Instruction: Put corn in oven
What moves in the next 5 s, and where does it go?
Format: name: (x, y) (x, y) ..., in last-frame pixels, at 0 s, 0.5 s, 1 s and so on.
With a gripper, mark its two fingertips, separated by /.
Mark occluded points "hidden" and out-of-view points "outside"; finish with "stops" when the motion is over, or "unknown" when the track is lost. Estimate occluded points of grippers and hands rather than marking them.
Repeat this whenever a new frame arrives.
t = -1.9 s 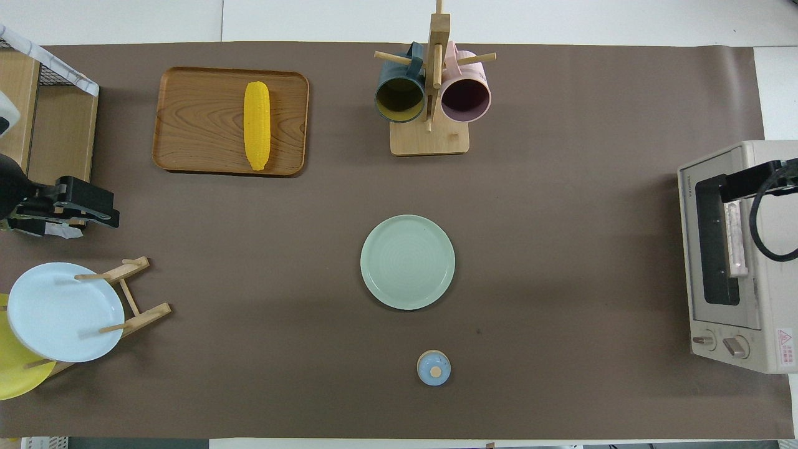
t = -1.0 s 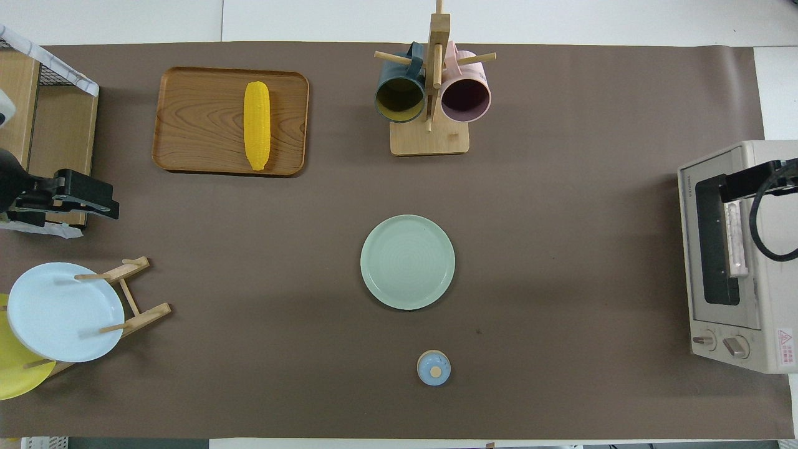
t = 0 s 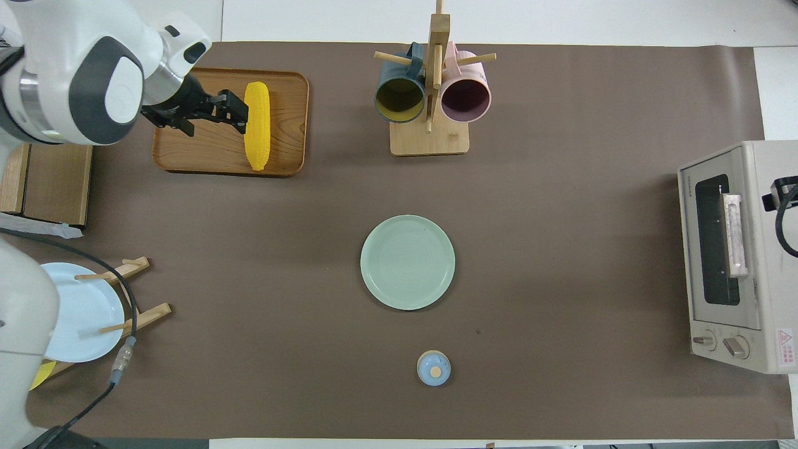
yellow corn cob: (257, 125) (257, 125) (257, 125) (257, 125) (257, 125) (257, 126) (259, 132) (294, 201) (374, 254) (404, 259) (409, 260)
oven door with glass window: (719, 238) (719, 238) (719, 238) (719, 238) (719, 238) (712, 238) (689, 240) (663, 242) (653, 243) stops
robot's left gripper: (258, 122)/(213, 123) (270, 119)/(226, 117) (262, 108)/(218, 108) (275, 112)/(232, 110) (277, 117)/(235, 115) (269, 120)/(245, 119) (266, 120)/(238, 125) (336, 209)/(308, 215) (399, 239)/(374, 244) (417, 245)/(393, 249) (420, 246)/(395, 250)
robot's right gripper: (767, 205)/(766, 205) (734, 225)/(734, 225) (742, 238)/(742, 238) (738, 245)/(737, 245) (740, 246)/(739, 246) (722, 245)/(721, 245) (640, 245)/(640, 245) (620, 244)/(620, 244) (603, 245)/(603, 245) (600, 247)/(599, 247) (590, 250)/(589, 250)

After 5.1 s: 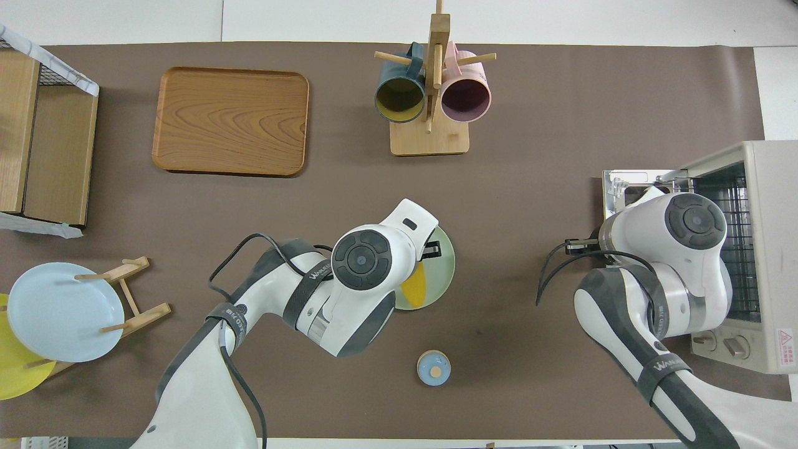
yellow corn cob: (410, 261) (410, 261) (410, 261) (410, 261) (410, 261) (410, 261) (418, 264) (455, 252) (580, 231) (650, 231) (717, 231)
light green plate: (408, 262) (408, 262) (408, 262) (408, 262) (408, 262) (408, 262) (415, 265) (448, 252) (569, 232) (640, 232) (711, 231)
robot's left gripper: (421, 247)/(396, 251) (423, 242)/(380, 250) (327, 198)/(278, 211) (203, 190)/(145, 199) (169, 218)/(105, 226) (132, 227)/(62, 236) (157, 222)/(89, 229) (149, 212)/(83, 221) (147, 195)/(81, 204) stops
robot's right gripper: (586, 249)/(585, 249) (570, 243)/(564, 243) (571, 233)/(529, 235) (448, 241)/(402, 244) (385, 253)/(343, 254) (373, 273)/(352, 275) (377, 273)/(363, 274) (399, 257)/(397, 257) (511, 230)/(509, 230) (605, 229)/(603, 230) (646, 232)/(645, 233)

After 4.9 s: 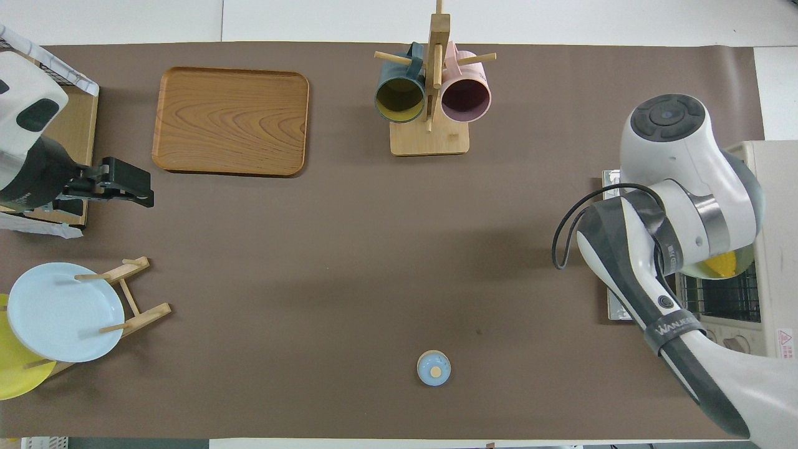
yellow corn cob: (713, 231) (737, 235) (744, 239) (744, 241) hidden (730, 238) (726, 237) (726, 237) (726, 237) (731, 237) hidden
light green plate: (708, 231) (731, 236) (741, 241) (741, 240) (738, 238) (733, 236) (730, 234) (729, 234) (729, 234) (734, 234) hidden
oven door with glass window: (647, 244) (647, 244) (647, 244) (647, 244) (647, 244) (647, 244) (647, 244) (647, 244) (647, 244) (653, 244) (690, 240)
robot's right gripper: (643, 233)/(641, 233) (666, 239)/(665, 239) (681, 243)/(680, 243) (677, 240)/(675, 240) (679, 241)/(669, 243) (669, 230)/(659, 232) (614, 221)/(613, 221) (590, 228)/(590, 228) (592, 236)/(592, 236) (601, 238)/(601, 239) (655, 231)/(655, 231)

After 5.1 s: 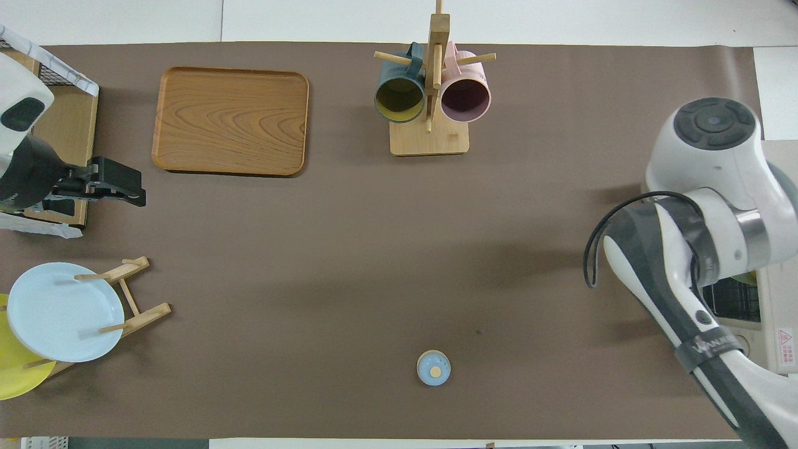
robot's right gripper: (694, 229)/(693, 229) (736, 231)/(735, 231) (780, 220)/(754, 227) outside/(733, 224) (787, 197)/(719, 215) outside/(728, 210) outside/(732, 211) outside/(744, 210) outside/(750, 209) outside/(742, 205) outside/(753, 205)

